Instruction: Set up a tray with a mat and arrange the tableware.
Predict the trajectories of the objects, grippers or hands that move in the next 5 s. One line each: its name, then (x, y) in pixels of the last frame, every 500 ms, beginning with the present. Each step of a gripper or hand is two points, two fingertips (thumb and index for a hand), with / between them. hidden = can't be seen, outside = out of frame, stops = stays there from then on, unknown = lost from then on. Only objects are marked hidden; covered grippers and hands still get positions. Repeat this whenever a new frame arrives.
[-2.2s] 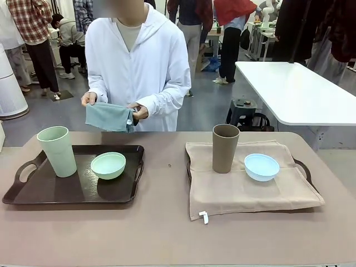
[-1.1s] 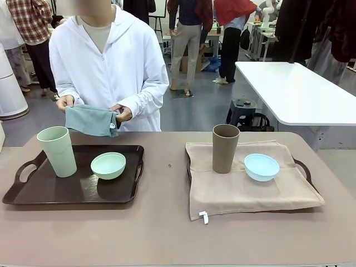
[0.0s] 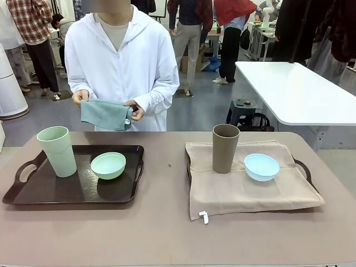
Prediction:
teal cloth mat: (106, 115) (111, 113) (118, 109) (123, 109) (122, 113) (121, 112) (119, 111) (115, 115) (110, 116) (109, 111) (106, 105)
hand on the left: (85, 100)/(81, 103) (93, 104)/(89, 107) (101, 110)/(98, 115) (107, 100)/(110, 108) (113, 90)/(110, 99) (111, 91)/(108, 100) (108, 93)/(104, 100) (99, 96)/(94, 102) (80, 97)/(73, 99) (72, 93)/(64, 95) (70, 82)/(60, 81)
hand on the right: (125, 105)/(131, 113) (129, 99)/(134, 108) (131, 88)/(136, 99) (124, 86)/(125, 97) (119, 90)/(117, 96) (118, 90)/(117, 97) (118, 90)/(117, 98) (126, 94)/(126, 99) (144, 98)/(144, 103) (152, 101)/(152, 106) (155, 105)/(155, 110)
robot's left gripper: outside outside outside outside (4, 122)/(3, 116) (3, 120)/(2, 114) (7, 120)/(10, 113) (21, 119)/(35, 106) (27, 121)/(44, 108) (24, 121)/(42, 107) (18, 126)/(36, 115)
robot's right gripper: outside outside outside (342, 111)/(317, 89) (278, 107)/(248, 91) (288, 102)/(259, 84) (258, 109)/(227, 99) (207, 117)/(178, 117) (195, 116)/(167, 117) (196, 116)/(168, 117) (168, 126)/(140, 129)

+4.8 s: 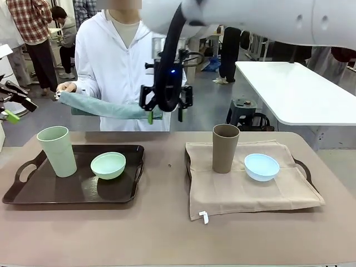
teal cloth mat: (109, 108) (102, 102) (108, 97) (112, 96) (114, 97) (116, 99) (118, 101) (117, 99) (114, 92) (111, 87) (111, 87)
hand on the left: (67, 91)/(59, 92) (75, 68)/(62, 65) (101, 55)/(99, 60) (104, 59)/(101, 64) (104, 65)/(101, 70) (104, 71)/(101, 76) (108, 76)/(106, 81) (107, 75)/(105, 80) (99, 64)/(101, 72) (92, 56)/(96, 68) (94, 57)/(97, 68)
hand on the right: (156, 102)/(156, 108) (154, 109)/(154, 114) (139, 107)/(137, 113) (133, 94)/(130, 100) (128, 85)/(126, 91) (124, 80)/(122, 86) (121, 76)/(120, 83) (117, 68)/(117, 75) (112, 57)/(115, 63) (108, 58)/(113, 63) (107, 58)/(112, 64)
robot's left gripper: (19, 123)/(36, 111) (17, 126)/(34, 116) (15, 128)/(32, 118) (17, 130)/(34, 120) (29, 141)/(42, 127) (35, 149)/(48, 134) (34, 151)/(48, 136) (40, 155)/(52, 141) (48, 162)/(59, 148) (54, 166)/(66, 152) (54, 172)/(68, 158)
robot's right gripper: (180, 122)/(152, 123) (162, 132)/(135, 137) (157, 136)/(129, 139) (151, 143)/(124, 143) (138, 152)/(112, 149) (135, 157)/(109, 154) (135, 157)/(109, 154) (137, 163)/(111, 160) stops

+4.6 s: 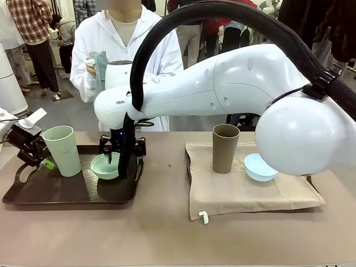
light green cup: (62, 151) (62, 151) (65, 150) (65, 150) (65, 150) (65, 151) (66, 151) (51, 131) (26, 103) (17, 92) (17, 91)
light green bowl: (108, 165) (108, 165) (108, 165) (108, 165) (108, 165) (108, 166) (105, 164) (97, 153) (89, 130) (84, 119) (83, 118)
teal cloth mat: (110, 86) (111, 87) (111, 89) (112, 91) (111, 94) (112, 99) (117, 102) (122, 103) (107, 105) (89, 115) (80, 144)
hand on the left: (91, 55)/(95, 67) (95, 57)/(97, 68) (97, 65)/(100, 74) (92, 68)/(95, 78) (86, 72)/(77, 72) (72, 70)/(60, 70) (72, 67)/(61, 69) (76, 67)/(65, 69) (56, 66)/(46, 66) (28, 79)/(20, 79) (8, 128)/(3, 136)
hand on the right: (107, 60)/(113, 65) (107, 57)/(112, 63) (106, 62)/(112, 67) (101, 67)/(112, 71) (134, 74)/(138, 80) (157, 77)/(156, 82) (165, 77)/(163, 83) (168, 84)/(168, 90) (156, 79)/(154, 85) (143, 91)/(141, 97) (136, 133)/(135, 140)
robot's left gripper: (54, 168)/(67, 154) (55, 172)/(69, 158) (59, 168)/(72, 154) (62, 168)/(75, 155) (67, 168)/(76, 158) (67, 168)/(76, 158) (72, 165)/(75, 162) (58, 157)/(70, 145) (19, 116)/(36, 102) stops
robot's right gripper: (135, 165)/(110, 163) (135, 164)/(110, 162) (134, 165)/(109, 163) (133, 166)/(108, 164) (127, 168)/(114, 167) (123, 168)/(119, 168) (120, 166)/(119, 166) (116, 160)/(115, 160) (111, 121)/(110, 121) stops

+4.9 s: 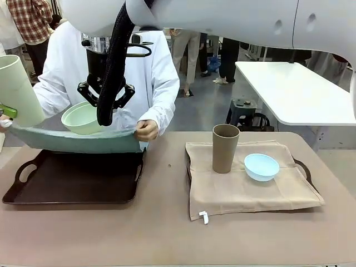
light green cup: (17, 91) (17, 91) (17, 91) (17, 91) (17, 91) (17, 91) (25, 101) (46, 126) (53, 134) (57, 139) (61, 144)
light green bowl: (83, 118) (83, 118) (83, 118) (83, 118) (83, 118) (83, 118) (88, 125) (101, 143) (103, 150) (103, 156) (103, 161)
teal cloth mat: (81, 140) (75, 164) (76, 172) (77, 181) stops
hand on the left: (8, 119)/(4, 128) (8, 165)/(1, 169) (28, 154)/(20, 159) (48, 144)/(39, 150) outside outside outside outside outside outside outside
hand on the right: (137, 126)/(136, 132) (133, 164)/(131, 170) (137, 154)/(139, 161) (140, 144)/(146, 152) outside outside outside outside outside outside outside
robot's left gripper: (17, 116)/(34, 101) (17, 116)/(33, 101) (17, 116)/(33, 101) (17, 116)/(33, 101) (17, 116)/(33, 101) (17, 116)/(33, 101) (24, 124)/(40, 109) (50, 150)/(63, 136) (57, 155)/(68, 142) (57, 155)/(69, 142) (63, 163)/(75, 150)
robot's right gripper: (109, 120)/(107, 120) (109, 120)/(107, 120) (109, 120)/(107, 120) (109, 120)/(107, 120) (109, 120)/(107, 120) (109, 120)/(107, 120) (116, 126)/(114, 126) (122, 145)/(121, 145) (118, 158)/(117, 157) (118, 159)/(117, 159) (120, 164)/(119, 164)

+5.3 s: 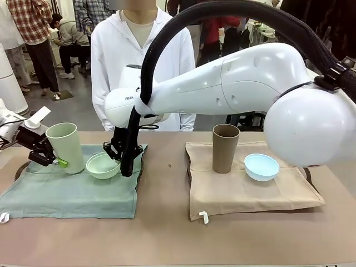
robot's left gripper: (67, 166)/(78, 153) (68, 169)/(80, 154) (63, 166)/(75, 150) (47, 165)/(60, 149) (36, 153)/(43, 136) (31, 147)/(27, 126) (44, 132)/(38, 116) (44, 133)/(37, 116) (44, 133)/(37, 117) (44, 133)/(37, 117) (61, 142)/(38, 136)
robot's right gripper: (119, 168)/(118, 168) (130, 168)/(110, 166) (129, 162)/(109, 161) (135, 157)/(110, 156) (149, 150)/(121, 151) (164, 138)/(134, 140) (179, 127)/(148, 131) (178, 127)/(146, 131) (178, 127)/(146, 131) (178, 127)/(146, 131) (214, 117)/(182, 119)

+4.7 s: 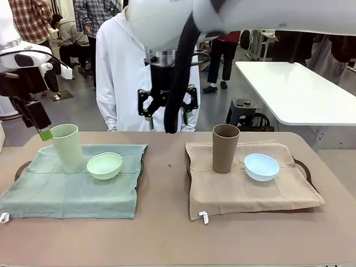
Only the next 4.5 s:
robot's left gripper: (47, 138)/(34, 125) (65, 136)/(41, 133) (64, 135)/(40, 132) (30, 107)/(21, 118) outside outside outside outside stops
robot's right gripper: (183, 125)/(151, 128) (232, 116)/(201, 118) (229, 116)/(197, 117) (268, 122)/(245, 110) (306, 143)/(295, 120) (327, 146)/(318, 120) (336, 148)/(330, 121) outside outside outside

